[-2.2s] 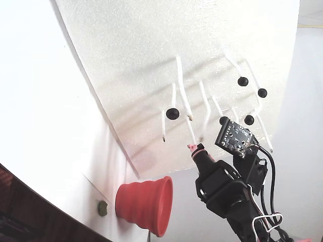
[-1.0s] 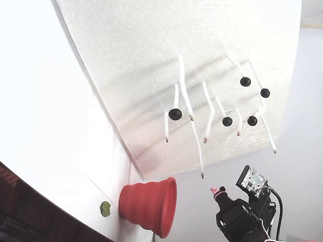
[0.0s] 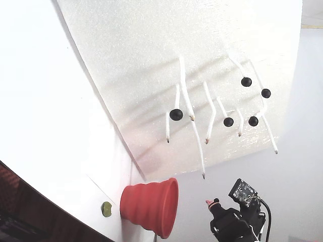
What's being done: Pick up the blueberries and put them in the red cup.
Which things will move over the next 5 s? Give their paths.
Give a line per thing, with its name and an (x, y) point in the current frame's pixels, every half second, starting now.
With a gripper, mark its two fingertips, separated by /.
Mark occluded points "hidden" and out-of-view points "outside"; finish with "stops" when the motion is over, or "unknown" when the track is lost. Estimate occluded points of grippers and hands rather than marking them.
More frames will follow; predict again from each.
black gripper with pink tips: (207, 202)/(210, 202) (205, 200)/(208, 200) (204, 197)/(207, 198) (209, 187)/(212, 188) (214, 178)/(217, 178) (217, 170)/(221, 170) (219, 163)/(223, 163) (220, 154)/(224, 154) (221, 144)/(225, 144) (221, 134)/(225, 135) (220, 127)/(224, 127)

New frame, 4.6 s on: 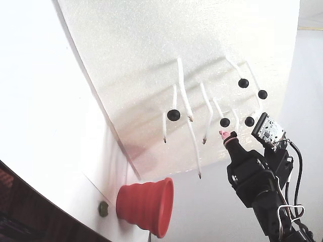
black gripper with pink tips: (221, 132)/(225, 133) (220, 126)/(224, 126) (219, 119)/(223, 120) (218, 115)/(222, 115) (217, 113)/(221, 114) (217, 112)/(220, 113) (217, 114)/(220, 114) (216, 116)/(220, 117) (215, 120)/(218, 120) (214, 123)/(217, 123) (214, 134)/(217, 134)

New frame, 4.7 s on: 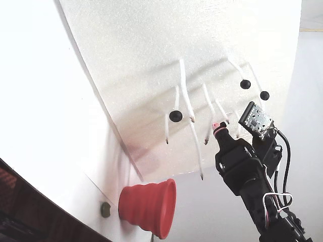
black gripper with pink tips: (213, 124)/(217, 124) (214, 140)/(218, 140) (215, 156)/(219, 156) (218, 172)/(221, 172) (222, 187)/(225, 188) (213, 200)/(216, 201) (203, 204)/(206, 204) (206, 201)/(209, 201) (214, 192)/(218, 192) (220, 180)/(224, 180) (228, 169)/(232, 169)

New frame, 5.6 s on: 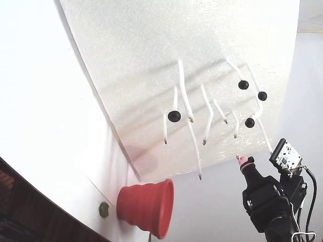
black gripper with pink tips: (238, 157)/(242, 157) (236, 151)/(240, 151) (248, 144)/(252, 144) (252, 135)/(256, 135) (243, 131)/(247, 131) (243, 124)/(247, 124) (241, 119)/(246, 119) (240, 114)/(244, 115) (241, 113)/(245, 114) (243, 116)/(246, 116) (239, 120)/(242, 120)

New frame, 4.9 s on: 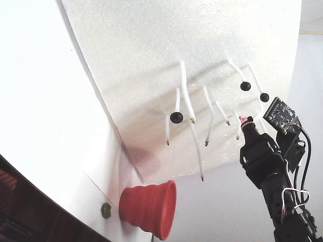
black gripper with pink tips: (241, 118)/(244, 118) (230, 126)/(234, 127) (233, 131)/(237, 132) (235, 149)/(239, 149) (237, 169)/(241, 170) (239, 190)/(243, 190) (219, 204)/(223, 204) (210, 208)/(213, 209) (206, 211)/(209, 211) (205, 210)/(208, 210) (210, 202)/(214, 202)

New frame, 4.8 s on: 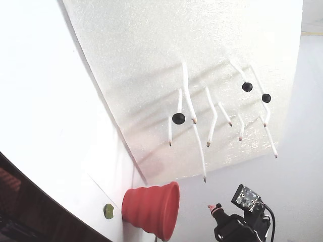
black gripper with pink tips: (209, 206)/(212, 206) (212, 196)/(216, 196) (209, 188)/(213, 188) (208, 177)/(212, 177) (196, 173)/(201, 172) (188, 168)/(193, 167) (184, 158)/(189, 157) (179, 145)/(185, 144) (173, 133)/(179, 132) (170, 126)/(175, 125) (168, 120)/(173, 120)

